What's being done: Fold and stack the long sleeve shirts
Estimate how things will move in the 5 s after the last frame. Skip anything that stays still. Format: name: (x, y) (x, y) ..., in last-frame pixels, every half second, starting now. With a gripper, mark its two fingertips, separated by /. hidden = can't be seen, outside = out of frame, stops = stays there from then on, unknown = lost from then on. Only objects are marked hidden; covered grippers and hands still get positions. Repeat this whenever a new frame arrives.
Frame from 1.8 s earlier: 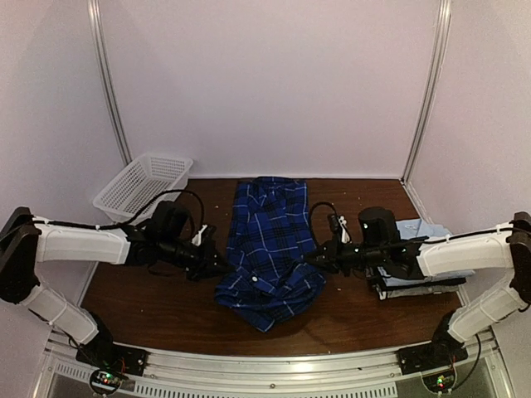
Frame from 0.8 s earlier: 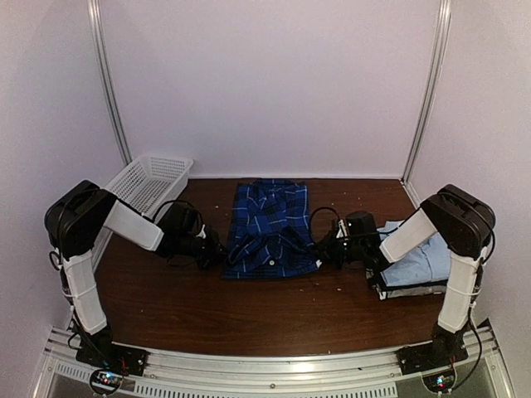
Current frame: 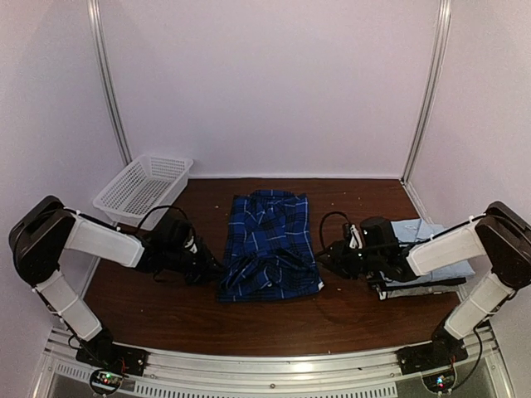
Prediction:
robot's left gripper: (222, 275)/(227, 270) (228, 270)/(235, 263) (229, 272)/(236, 266) (230, 274)/(237, 268) (231, 275)/(237, 269) (231, 275)/(238, 269) (231, 274)/(239, 268) (221, 266)/(238, 258) (215, 275)/(230, 274) (224, 292)/(236, 293) (238, 262)/(240, 261)
robot's right gripper: (314, 257)/(322, 265) (317, 259)/(328, 265) (310, 278)/(325, 285) (304, 275)/(318, 282) (301, 275)/(313, 281) (302, 289)/(313, 293) (310, 295)/(324, 298) (316, 266)/(332, 265) (308, 289)/(322, 285) (308, 285)/(323, 284) (315, 259)/(316, 259)

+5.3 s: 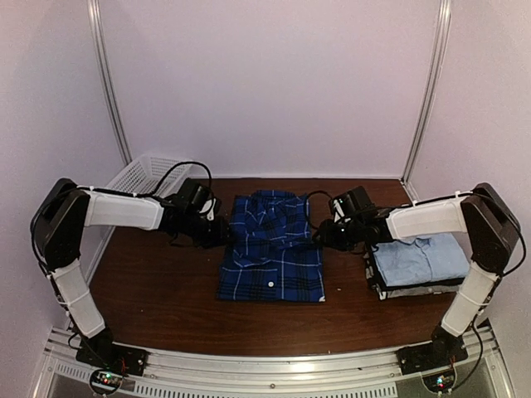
robot's left gripper: (226, 243)/(237, 239) (221, 229)/(237, 223) (226, 269)/(230, 268) (247, 265)/(250, 264) (249, 243)/(252, 242) (246, 237)/(250, 236) (264, 254)/(269, 253) (265, 260)/(270, 259) (252, 246)/(257, 244) (230, 242)/(234, 240) (228, 242)/(232, 240)
robot's right gripper: (312, 239)/(323, 242) (313, 223)/(328, 226) (285, 249)/(291, 249) (266, 250)/(274, 250) (289, 216)/(304, 217) (309, 241)/(323, 241) (309, 245)/(317, 246) (307, 238)/(317, 239) (303, 228)/(321, 228) (263, 264)/(281, 261) (264, 278)/(284, 272)

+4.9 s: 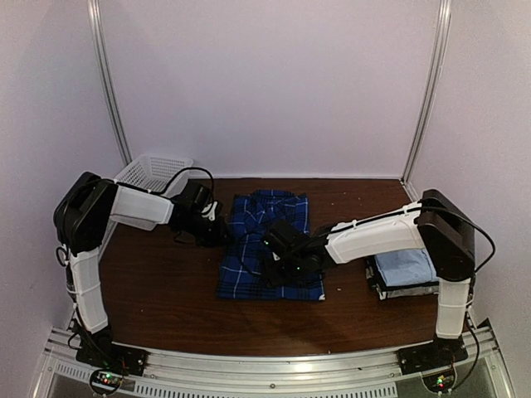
robot's left gripper: (229, 242)/(233, 241) (214, 254)/(219, 253) (216, 275)/(220, 274) (215, 289)/(220, 288) (216, 294)/(221, 293) (218, 297)/(223, 296) (218, 299)/(225, 297) (217, 302)/(224, 299) (220, 301)/(228, 298) stops
robot's right gripper: (263, 278)/(283, 272) (268, 280)/(280, 277) (266, 296)/(279, 293) (293, 289)/(309, 286) (319, 296)/(330, 296) (316, 297)/(325, 298) stops

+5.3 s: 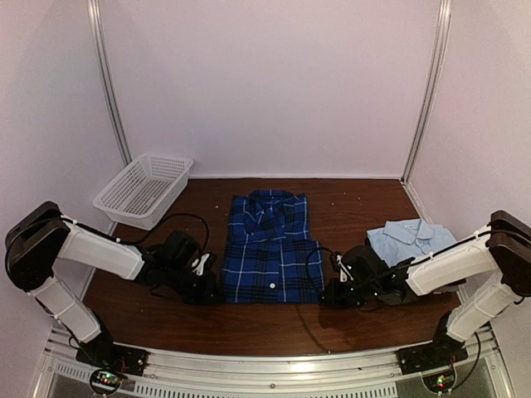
dark blue plaid shirt: (270, 250) (269, 249) (267, 238) (269, 243) (275, 270) (274, 265) stops
robot's left gripper: (225, 300)/(225, 300) (218, 302)/(218, 302) (223, 223)/(223, 223) (236, 217)/(236, 217) (229, 241)/(229, 241) (219, 225)/(233, 219) (231, 224)/(239, 222) (252, 237)/(260, 236) (235, 230)/(245, 228) (214, 219)/(227, 216) (208, 250)/(221, 246)
robot's right gripper: (319, 299)/(319, 299) (325, 298)/(325, 298) (310, 208)/(310, 208) (303, 216)/(303, 216) (321, 245)/(321, 245) (319, 224)/(327, 228) (302, 228)/(308, 230) (296, 234)/(302, 236) (299, 227)/(310, 231) (305, 238)/(316, 239) (307, 279)/(317, 280)

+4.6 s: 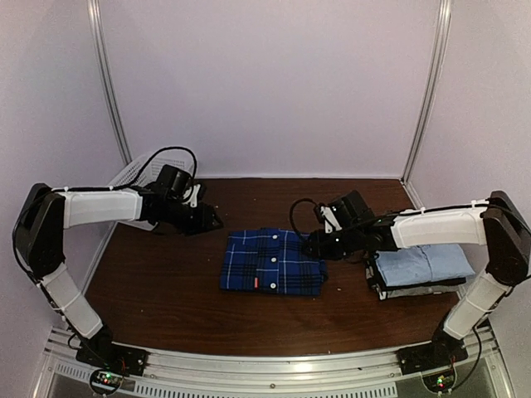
dark blue plaid shirt: (274, 262) (274, 262) (274, 262) (274, 262) (274, 262) (275, 262) (255, 262) (229, 256) (214, 237) (215, 229) (229, 236)
robot's left gripper: (209, 229)/(223, 226) (208, 255)/(221, 251) (214, 264)/(227, 261) (222, 266)/(234, 263) (228, 265)/(238, 262) (235, 264)/(236, 264) (218, 255)/(219, 255) (188, 243)/(188, 243) (196, 208)/(197, 208) (237, 207)/(238, 207) (248, 208)/(248, 208)
robot's right gripper: (301, 251)/(312, 252) (309, 285)/(318, 286) (312, 278)/(323, 279) (317, 262)/(334, 264) (321, 261)/(339, 264) (319, 259)/(337, 262) (314, 266)/(330, 268) (267, 261)/(276, 262) (238, 260)/(244, 261) (214, 249)/(219, 253) (241, 243)/(249, 247)

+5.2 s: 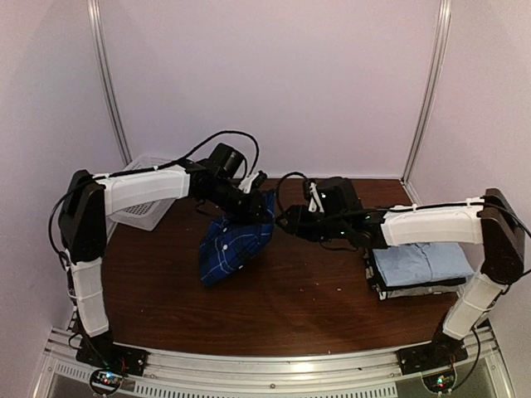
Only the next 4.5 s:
dark blue plaid shirt: (236, 240) (254, 254) (254, 254) (254, 254) (256, 258) (258, 262) (260, 265) stops
robot's left gripper: (271, 222)/(273, 222) (286, 236)/(301, 234) (208, 242)/(224, 236) (206, 252)/(224, 246) (224, 247)/(226, 247) (209, 244)/(220, 239) (209, 243)/(221, 240) (217, 239)/(225, 237) (215, 244)/(223, 243) (211, 253)/(218, 251)
robot's right gripper: (278, 221)/(291, 226) (313, 246)/(333, 249) (291, 250)/(310, 251) (284, 242)/(303, 243) (288, 243)/(291, 244) (289, 242)/(289, 242) (301, 248)/(315, 249) (295, 238)/(306, 238) (297, 239)/(301, 239) (305, 240)/(305, 240)

